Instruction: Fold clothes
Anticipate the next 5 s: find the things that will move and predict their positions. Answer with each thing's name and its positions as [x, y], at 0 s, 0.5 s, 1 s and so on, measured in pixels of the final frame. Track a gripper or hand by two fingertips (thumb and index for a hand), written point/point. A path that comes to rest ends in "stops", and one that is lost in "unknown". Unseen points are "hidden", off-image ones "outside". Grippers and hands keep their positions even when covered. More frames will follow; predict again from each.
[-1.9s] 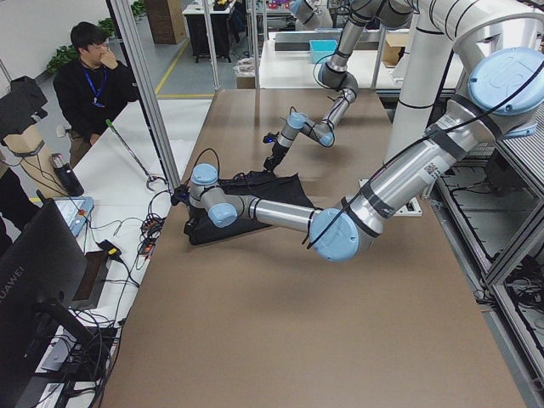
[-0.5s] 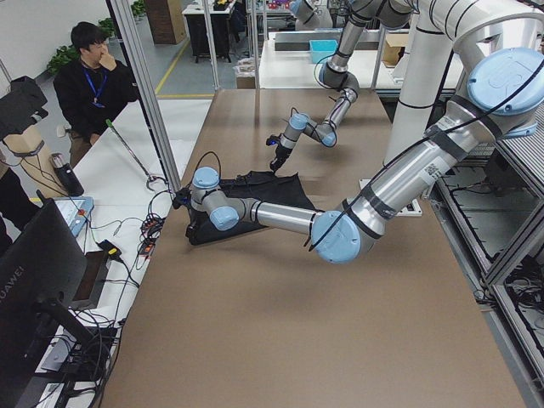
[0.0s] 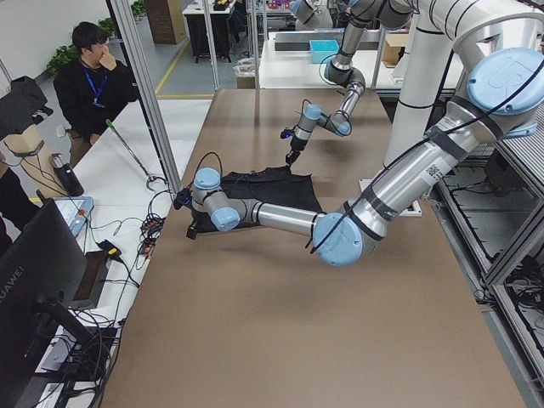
black shirt: [262, 199] [270, 195] stops
right gripper: [286, 167]/[289, 167] [303, 167]/[305, 167] [302, 165]/[304, 166] [301, 164]/[304, 165] [300, 164]/[302, 165] [296, 168]/[299, 169] [290, 173]/[295, 174] [286, 174]/[291, 176] [286, 170]/[290, 171] [286, 165]/[288, 166] [302, 173]/[307, 173]
hand on the left: [96, 139]/[93, 144] [96, 138]/[93, 143] [101, 132]/[101, 137] [106, 125]/[108, 130] [107, 124]/[107, 130] [104, 128]/[102, 134] [100, 135]/[97, 140] [97, 139]/[94, 144] stops

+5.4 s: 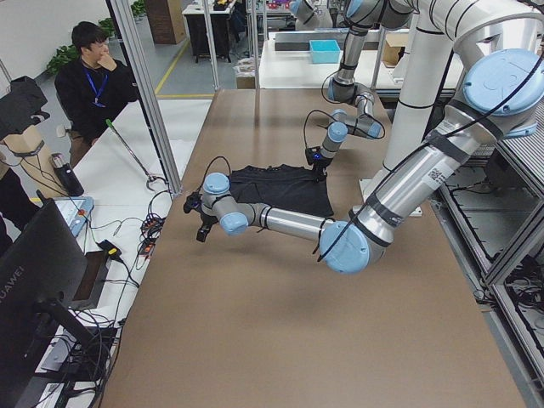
right gripper: [317, 180]/[323, 180] [317, 178]/[322, 178] [317, 176]/[321, 176] [318, 172]/[321, 172] [319, 167]/[323, 167] [318, 167]/[325, 167] [307, 170]/[314, 170] [301, 174]/[307, 174] [301, 174]/[305, 174] [297, 169]/[301, 169] [293, 164]/[297, 164]
hand on the right: [98, 59]/[103, 53] [98, 59]/[103, 53] [98, 59]/[103, 53] [98, 59]/[103, 54] [97, 60]/[102, 54] [95, 62]/[98, 56] [92, 64]/[91, 56] stops

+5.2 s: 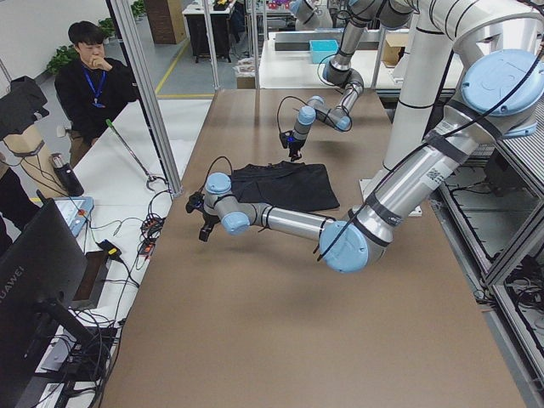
left gripper: [201, 240]/[206, 241] [201, 239]/[206, 241] [201, 239]/[206, 241] [201, 240]/[206, 241] [201, 240]/[206, 241] [201, 240]/[206, 241] [201, 240]/[206, 241] [201, 240]/[206, 241] [201, 240]/[206, 241] [201, 240]/[206, 241] [216, 238]/[220, 239]
right gripper: [292, 162]/[295, 162] [289, 164]/[294, 164] [287, 170]/[292, 171] [286, 175]/[290, 176] [285, 173]/[288, 174] [282, 171]/[286, 171] [279, 168]/[283, 168] [272, 169]/[276, 170] [263, 173]/[266, 173] [253, 176]/[257, 177] [250, 168]/[253, 169]
hand on the right: [92, 65]/[93, 56] [100, 62]/[100, 54] [105, 62]/[106, 53] [109, 61]/[111, 53] stops

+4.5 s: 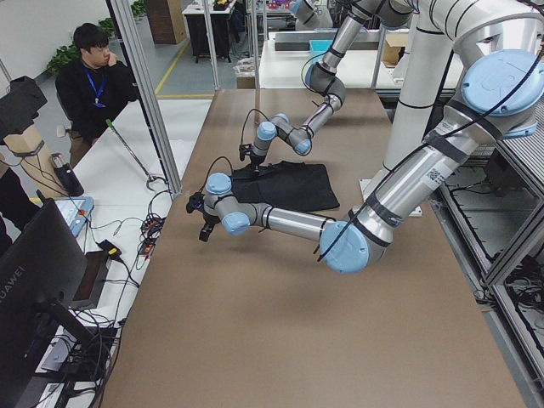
left gripper: [201, 240]/[206, 241] [216, 238]/[220, 239] [231, 236]/[234, 237] [247, 232]/[250, 233] [264, 225]/[267, 226] [281, 217]/[284, 218] [284, 219]/[287, 220] [280, 222]/[283, 223] [282, 223]/[285, 224] [293, 220]/[298, 223] [309, 223]/[315, 226]
right gripper: [253, 176]/[257, 177] [250, 168]/[253, 169] [247, 161]/[250, 162] [246, 156]/[249, 157] [248, 155]/[251, 155] [250, 153]/[253, 154] [253, 155]/[256, 156] [257, 158]/[259, 159] [262, 161]/[265, 162] [269, 163]/[274, 163] [274, 164]/[281, 164]

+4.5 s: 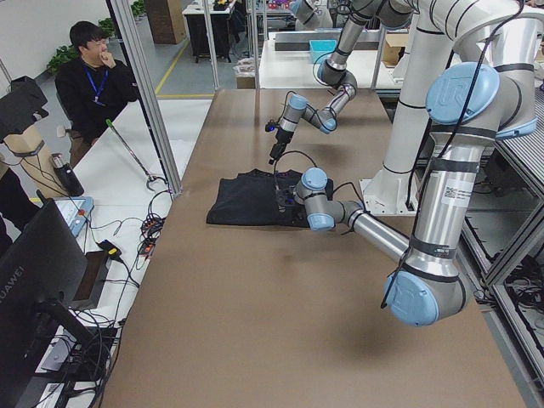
left gripper: [293, 220]/[298, 223] [309, 223]/[315, 226] [324, 226]/[331, 229] [336, 228]/[344, 232] [335, 229]/[343, 234] [334, 227]/[341, 231] [332, 223]/[339, 227] [331, 221]/[336, 224] stops
right gripper: [269, 163]/[274, 163] [274, 164]/[281, 164] [279, 164]/[287, 166] [283, 165]/[293, 167] [283, 165]/[293, 167] [286, 166]/[296, 167] [289, 167]/[299, 167] [298, 170]/[307, 171] [310, 175]/[317, 178] stops

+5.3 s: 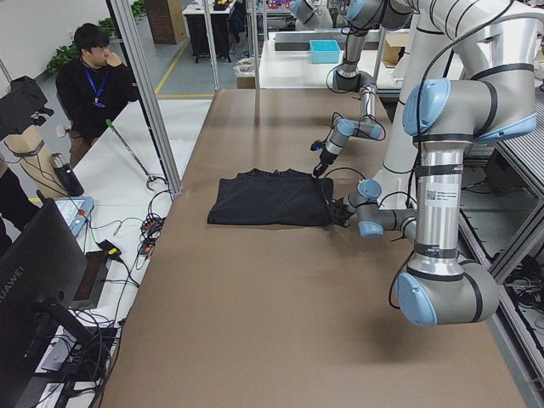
black shirt: [271, 199] [271, 199] [271, 199] [271, 199] [271, 199] [278, 195] [283, 191] [279, 189] [274, 189] [268, 189] [264, 189]
left gripper: [330, 220]/[332, 223] [330, 220]/[332, 223] [330, 220]/[332, 223] [330, 220]/[332, 223] [330, 220]/[332, 223] [333, 208]/[336, 210] [332, 192]/[335, 193] [316, 177]/[319, 179] [288, 180]/[291, 182] [260, 183]/[262, 184] [240, 184]/[242, 186]
right gripper: [313, 177]/[316, 178] [312, 175]/[316, 177] [312, 173]/[315, 175] [311, 174]/[314, 175] [310, 175]/[313, 176] [318, 168]/[320, 169] [324, 157]/[326, 158] [319, 146]/[321, 147] [299, 150]/[301, 151] [279, 155]/[282, 156] [265, 158]/[268, 159]
hand on the left: [97, 139]/[94, 144] [105, 128]/[106, 132] [114, 117]/[118, 120] stops

